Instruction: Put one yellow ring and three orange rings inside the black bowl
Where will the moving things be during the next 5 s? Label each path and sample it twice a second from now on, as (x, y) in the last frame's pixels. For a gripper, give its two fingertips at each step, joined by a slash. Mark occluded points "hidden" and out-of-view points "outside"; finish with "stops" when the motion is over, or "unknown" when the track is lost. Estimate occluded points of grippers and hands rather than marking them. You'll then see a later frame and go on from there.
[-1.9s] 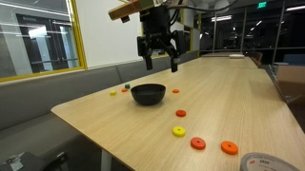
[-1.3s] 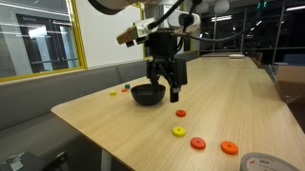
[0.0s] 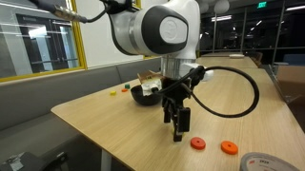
yellow ring: (179, 132) (179, 132) (179, 131) (179, 131) (178, 129) (175, 125) (164, 98) (149, 81) (145, 86) (148, 94) hidden
gripper: (177, 141)/(167, 124) (184, 141)/(172, 125) (188, 139)/(176, 123) (184, 139)/(174, 122) (182, 136)/(175, 125) (179, 131)/(174, 124) (168, 100)/(164, 96) (153, 83)/(149, 80) (148, 85)/(144, 82) (158, 90)/(149, 85) (176, 88)/(164, 83)

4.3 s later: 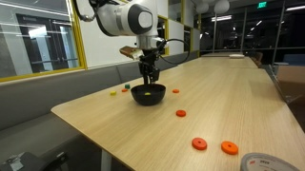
gripper: (152, 88)/(146, 84) (166, 89)/(155, 84) (188, 86)/(174, 82) (183, 101)/(170, 94) (184, 114)/(170, 104) (182, 117)/(170, 107) (187, 113)/(174, 104) (187, 117)/(175, 106) (188, 119)/(175, 108) (186, 120)/(176, 112) (185, 118)/(179, 113)

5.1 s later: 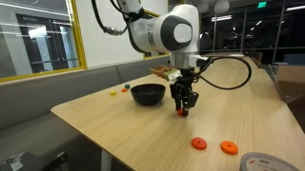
dark orange ring: (182, 112) (163, 97) (144, 83) hidden hidden hidden hidden hidden hidden hidden hidden
gripper: (185, 116)/(179, 111) (173, 92)/(167, 89) (147, 83)/(142, 81) (144, 88)/(135, 84) (164, 89)/(151, 84) (194, 93)/(177, 89) (204, 111)/(187, 103) (202, 132)/(187, 118) (197, 148)/(183, 128) (198, 155)/(184, 134) (199, 160)/(187, 137)

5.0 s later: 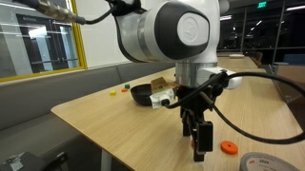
dark orange ring: (199, 143) (199, 143) (199, 143) (199, 143) (199, 142) (194, 126) (180, 101) (164, 86) (154, 87) (150, 93) hidden
gripper: (199, 160)/(187, 137) (199, 159)/(189, 135) (203, 154)/(193, 131) (207, 156)/(196, 132) (206, 150)/(200, 138) (205, 137)/(199, 128) (184, 102)/(179, 97) (169, 86)/(165, 82) (157, 85)/(153, 82) (157, 90)/(149, 84) (181, 90)/(169, 83)

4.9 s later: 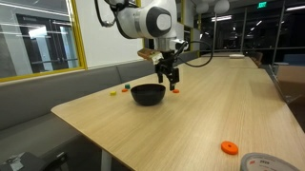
gray tape roll: (271, 165) (271, 165) (271, 165) (271, 165) (271, 165) (271, 165) (271, 165) (270, 165) (269, 165) (266, 166) (264, 168)
gripper: (172, 90)/(161, 83) (208, 96)/(194, 87) (236, 115)/(217, 102) (242, 140)/(221, 121) (243, 155)/(222, 132) (240, 161)/(219, 136) (238, 162)/(218, 137) (238, 161)/(218, 136) (241, 162)/(220, 137) (238, 153)/(227, 140) (236, 151)/(227, 140)

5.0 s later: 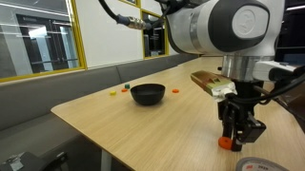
bright orange ring: (227, 143) (208, 119) (183, 98) (168, 91) (160, 92) (151, 94) stops
gripper: (236, 151)/(227, 140) (217, 124)/(209, 117) (187, 99)/(182, 95) (167, 86)/(162, 83) (154, 86)/(149, 83) (152, 89)/(144, 85) (155, 72)/(141, 71) (148, 36)/(127, 38) (145, 10)/(120, 14) outside/(117, 6) (144, 0)/(115, 7)

